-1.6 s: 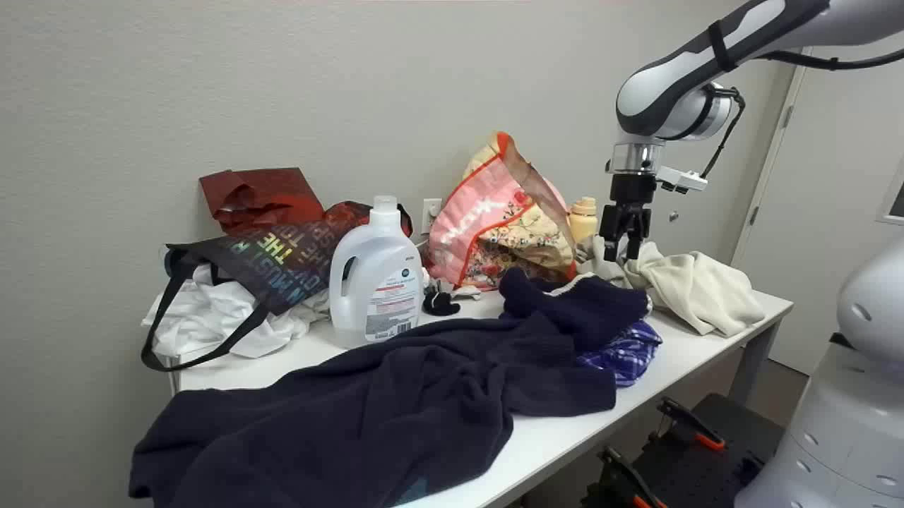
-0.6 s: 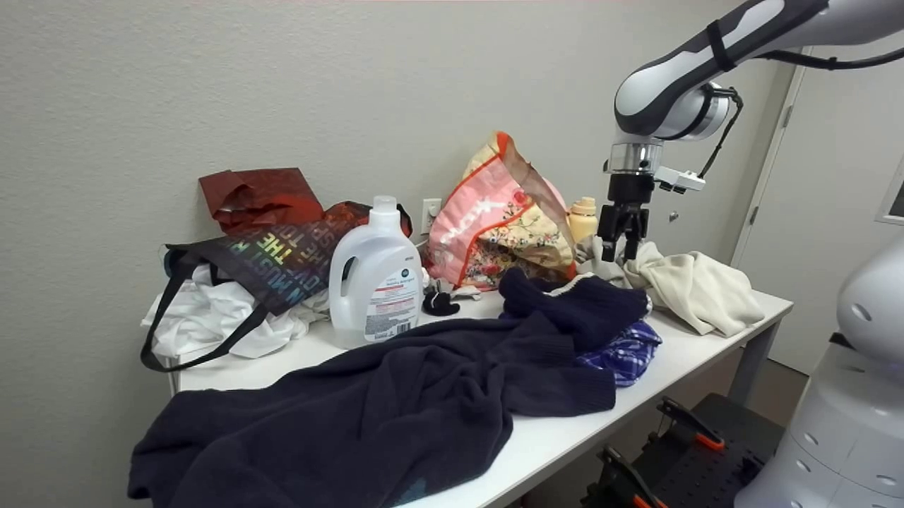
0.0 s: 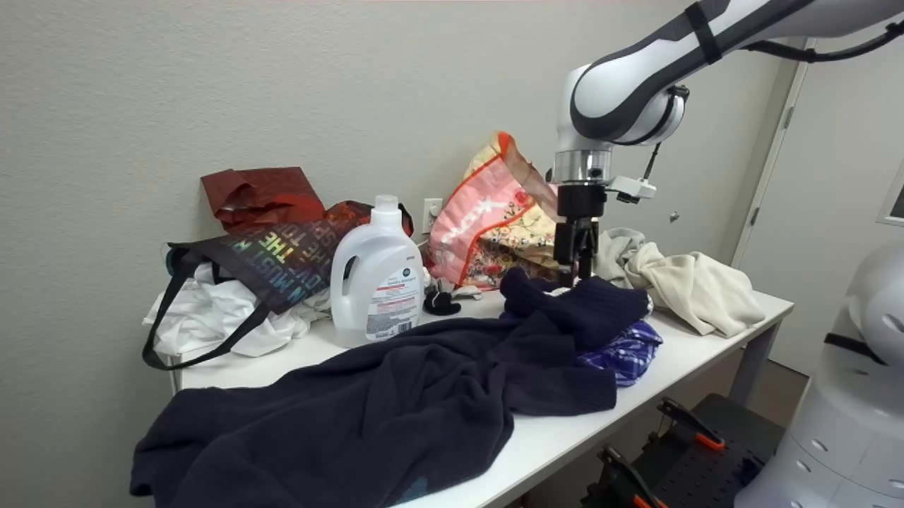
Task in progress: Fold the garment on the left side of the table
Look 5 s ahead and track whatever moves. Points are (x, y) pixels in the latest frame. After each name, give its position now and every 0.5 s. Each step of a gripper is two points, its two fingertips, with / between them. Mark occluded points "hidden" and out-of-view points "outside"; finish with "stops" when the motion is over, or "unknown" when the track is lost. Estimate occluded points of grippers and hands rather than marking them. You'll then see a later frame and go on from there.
gripper: (582, 279)/(566, 287) (533, 302)/(509, 312) (483, 344)/(450, 355) (475, 343)/(443, 352) (461, 351)/(430, 366) (407, 377)/(372, 405) (336, 413)/(292, 450) (250, 457)/outside (217, 495)/outside (196, 502)/outside outside

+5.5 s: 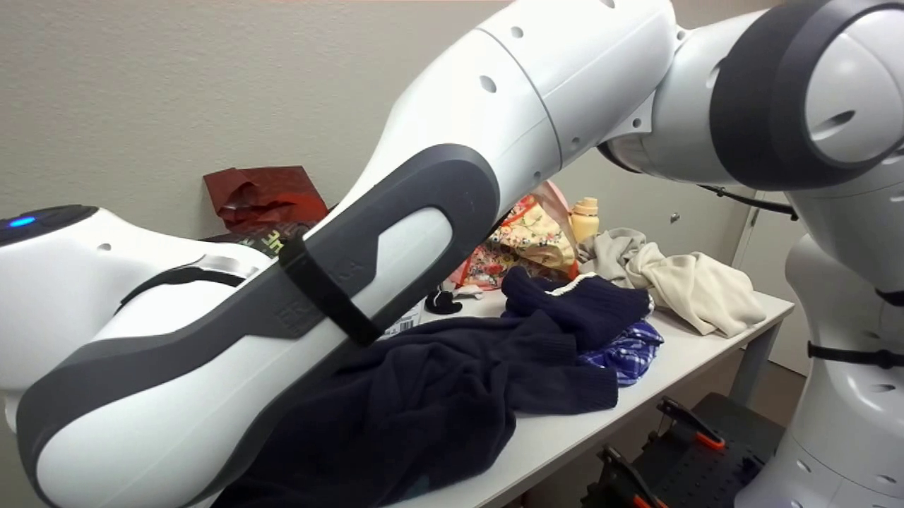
navy floral sweater: (356, 422) (357, 421) (358, 421) (359, 420) (368, 418) (377, 414) (400, 402) (422, 391) (436, 386) (446, 384) (456, 381)
gripper: outside outside outside (197, 472)/(187, 476) (216, 451)/(206, 454) (297, 403)/(289, 404) (349, 355)/(343, 354) (400, 333)/(394, 332) (455, 331)/(450, 330) (487, 310)/(481, 310) (496, 309)/(491, 309)

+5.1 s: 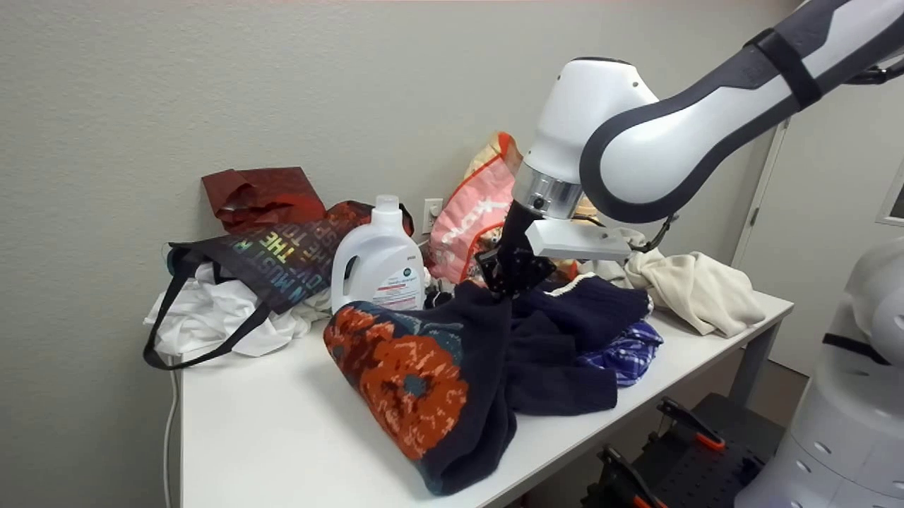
navy floral sweater: (458, 381) (466, 377) (472, 375) (477, 373) (479, 372) (486, 367) (494, 362) (499, 360) (500, 363) stops
gripper: (498, 307)/(493, 308) (521, 293)/(515, 294) (546, 284)/(540, 284) (547, 284)/(542, 284) (548, 287)/(542, 287) (559, 286)/(554, 286) (575, 290)/(570, 290) (585, 306)/(580, 306) (589, 322)/(583, 322) (592, 330)/(574, 332) (600, 315)/(556, 317)

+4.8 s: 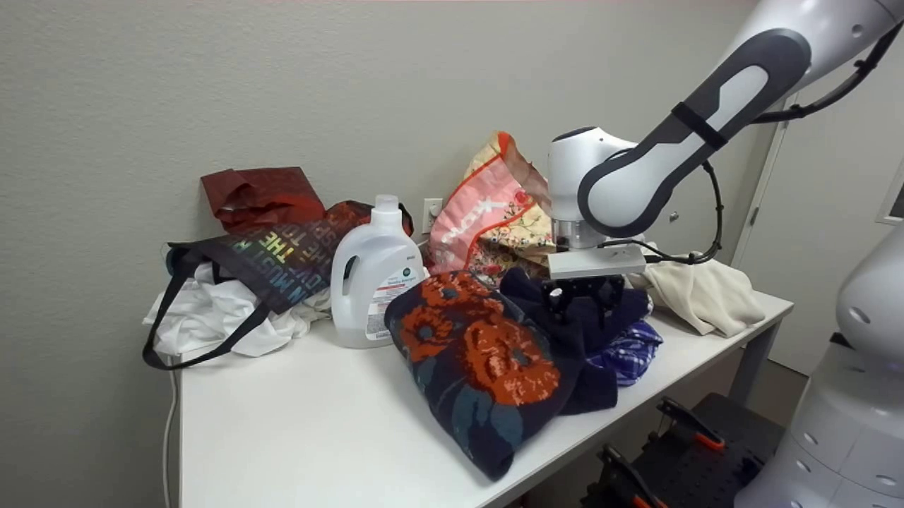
gripper: (599, 326)/(564, 328) (606, 295)/(558, 299) (587, 280)/(539, 280) (558, 291)/(512, 288) (533, 303)/(487, 299) (525, 317)/(482, 315) (520, 312)/(478, 310) (522, 300)/(481, 297) (526, 274)/(483, 268) (531, 283)/(483, 280) (534, 318)/(486, 319)

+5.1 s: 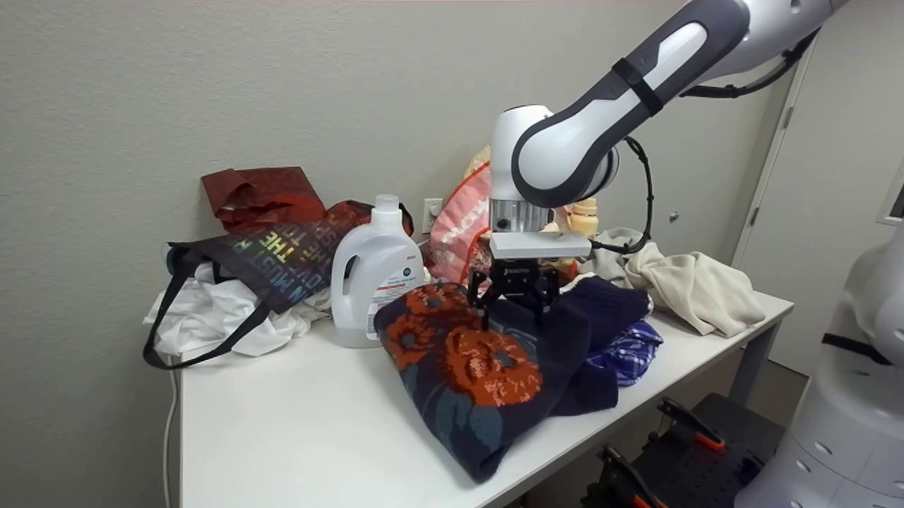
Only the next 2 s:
gripper: (535, 326)/(486, 328) (527, 347)/(479, 351) (522, 346)/(473, 348) (534, 311)/(484, 314) (561, 279)/(509, 286)

